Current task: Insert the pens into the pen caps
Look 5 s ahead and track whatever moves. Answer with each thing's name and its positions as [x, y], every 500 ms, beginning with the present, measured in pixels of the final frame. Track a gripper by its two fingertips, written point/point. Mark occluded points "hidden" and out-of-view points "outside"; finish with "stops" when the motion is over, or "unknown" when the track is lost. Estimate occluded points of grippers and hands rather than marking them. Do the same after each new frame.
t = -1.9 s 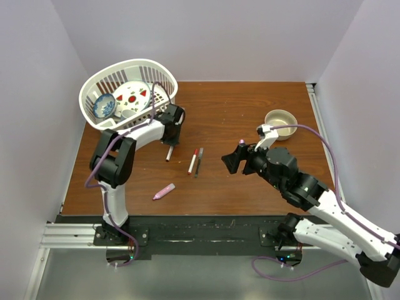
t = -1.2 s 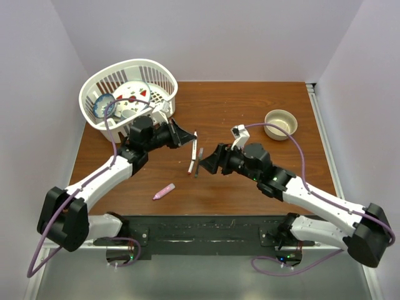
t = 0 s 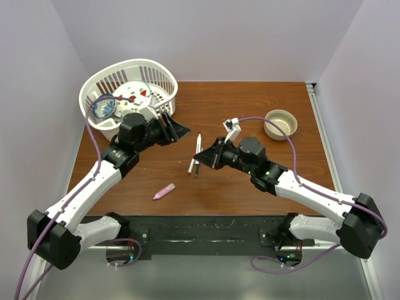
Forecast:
white marker pen: [198, 148] [211, 146] [215, 146] [216, 146] stops
small black pen cap: hidden [120, 175] [120, 175] [121, 175] [126, 176] [141, 179] [146, 180] stops
robot's left gripper: [180, 131]/[189, 129] [121, 153]/[127, 145] [110, 168]/[110, 168] [112, 172]/[112, 172] [123, 175]/[123, 175] [134, 165]/[135, 165] [144, 167]/[146, 165] [149, 180]/[149, 180] [150, 178]/[150, 178] [143, 167]/[145, 166] [141, 173]/[146, 172]
robot's right gripper: [195, 156]/[195, 156] [207, 153]/[207, 153] [211, 153]/[212, 153] [213, 153]/[213, 153] stops

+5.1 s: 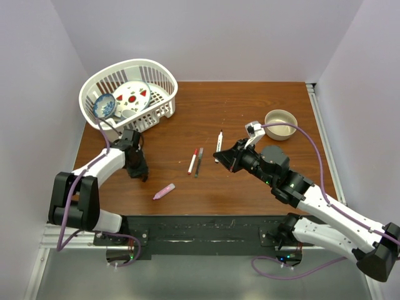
white marker pen: [219, 146] [219, 146] [219, 146] [208, 151] [191, 160] [180, 164] [179, 162] [179, 161] [178, 160] [178, 158] [180, 151]
small black pen cap: [144, 179] [146, 179] [146, 179] [155, 164] [171, 139] [175, 137] [175, 140] [174, 142] [174, 143] [174, 144] [177, 136]
robot's left gripper: [142, 176]/[147, 175] [145, 179]/[147, 178] [144, 178]/[148, 178] [147, 177]/[147, 177] [172, 138]/[172, 138] [175, 136]/[175, 136] [175, 138]/[175, 138] [175, 141]/[175, 141] [174, 143]/[174, 143] [174, 145]/[174, 145] [174, 136]/[177, 137]
robot's right gripper: [215, 153]/[216, 153] [215, 153]/[216, 153] [215, 153]/[216, 153] [211, 157]/[211, 157] [189, 169]/[189, 169] [179, 172]/[179, 171] [179, 170]/[179, 170] [178, 169]/[178, 168] [177, 167]/[178, 167] [178, 166]/[179, 166] [180, 159]/[180, 158]

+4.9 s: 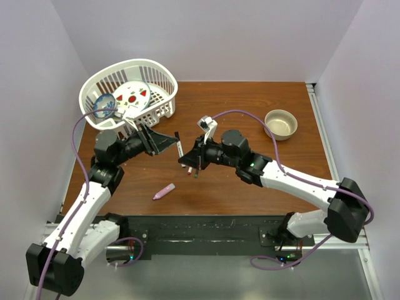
white marker pen: [180, 151] [181, 152] [180, 154] [179, 158] [177, 161] [171, 157] [171, 153] [174, 144] [182, 150] [183, 156] [188, 161]
small black pen cap: [177, 136] [177, 136] [177, 138] [175, 143] [171, 146] [165, 141] [164, 139] [170, 129] [182, 136] [185, 144] [191, 150]
robot's left gripper: [173, 138]/[177, 139] [176, 132]/[180, 134] [179, 133]/[180, 133] [178, 140]/[178, 140] [175, 145]/[175, 145] [169, 140]/[169, 140] [167, 139]/[167, 139] [177, 120]/[177, 120] [185, 135]/[185, 135] [185, 144]/[185, 144] [181, 146]/[192, 145]
robot's right gripper: [180, 159]/[180, 159] [179, 160]/[180, 160] [179, 161]/[179, 160] [178, 164]/[179, 163] [177, 167]/[177, 166] [170, 163]/[170, 162] [170, 159]/[171, 158] [178, 147]/[179, 145] [204, 164]/[214, 155] [209, 164]/[224, 157] [209, 164]/[225, 157]

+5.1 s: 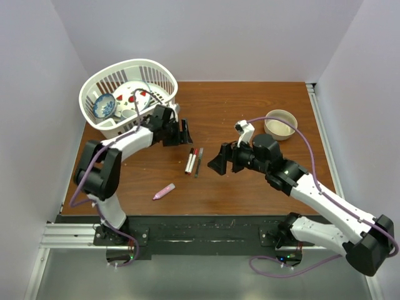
pink highlighter: [164, 191] [164, 191] [164, 191] [164, 192] hidden hidden [174, 164] [170, 146] [169, 144] [168, 148] [168, 150]
robot's left gripper: [178, 144]/[191, 142] [130, 141]/[147, 133] [103, 146]/[123, 135] [103, 152]/[122, 142] [106, 151]/[123, 144] [111, 151]/[127, 145] [132, 156]/[145, 152] [153, 157]/[163, 155] [163, 153]/[173, 152] [166, 149]/[172, 149] [169, 151]/[170, 151]
robot's right gripper: [208, 164]/[224, 157] [185, 164]/[198, 154] [171, 190]/[176, 174] [163, 198]/[162, 182] [158, 201]/[158, 189] [159, 182]/[161, 178] [168, 159]/[172, 158] [166, 136]/[171, 136] [165, 135]/[170, 135] [164, 139]/[169, 140] [164, 141]/[171, 143]

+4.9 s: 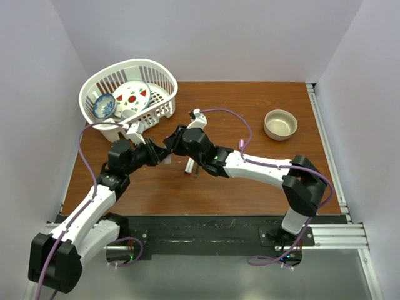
pink highlighter: [168, 151] [168, 151] [167, 154] [167, 154] [166, 154] [166, 154] [167, 153] [174, 156] [184, 159] stops
pink highlighter cap: [241, 144] [241, 144] [241, 144] [241, 144] [241, 144] [242, 145] [243, 146] [234, 147] [210, 141] [195, 124] [186, 133]
robot's left gripper: [169, 150]/[170, 150] [169, 148]/[170, 148] [169, 154]/[170, 154] [169, 154]/[170, 155] [168, 154]/[169, 155] [167, 153]/[168, 154] [167, 152]/[168, 152] [176, 155]/[177, 155] [188, 161]/[188, 162] [189, 157]/[189, 158] [188, 156]/[188, 157]
robot's right gripper: [164, 141]/[170, 142] [188, 134]/[203, 135] [233, 125]/[247, 126] [236, 138]/[246, 136] [238, 143]/[246, 141] [241, 143]/[247, 141] [243, 144]/[246, 143] [236, 148]/[239, 148] [207, 131]/[209, 132] [192, 122]/[192, 123] [186, 128]/[185, 129]

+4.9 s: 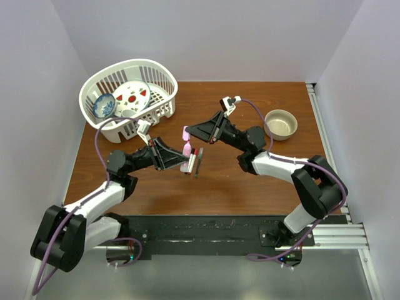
pink highlighter: [186, 157] [185, 157] [187, 158] [186, 158] [183, 153] [181, 157] [182, 161] [187, 161] [186, 156] [206, 150] [213, 165]
pink highlighter cap: [186, 133] [187, 135] [189, 140] [189, 141] [185, 136] [183, 140] [183, 147] [189, 148] [189, 144] [208, 138] [213, 153]
robot's left gripper: [189, 157]/[188, 157] [188, 156]/[188, 156] [189, 157]/[189, 158] [189, 155]/[189, 156] [187, 152]/[187, 152] [184, 156]/[184, 157] [185, 159]/[185, 160] [191, 158]/[190, 159] [190, 154]/[190, 155] [179, 142]/[184, 151] [165, 147]/[179, 156]
robot's right gripper: [186, 128]/[185, 129] [185, 130]/[184, 131] [187, 137]/[186, 137] [187, 140]/[187, 138] [178, 149]/[178, 145] [174, 146]/[178, 138] [175, 144]/[176, 142] [181, 145]/[182, 143] [183, 139]/[184, 138] [200, 125]/[202, 125] [209, 156]/[212, 157]

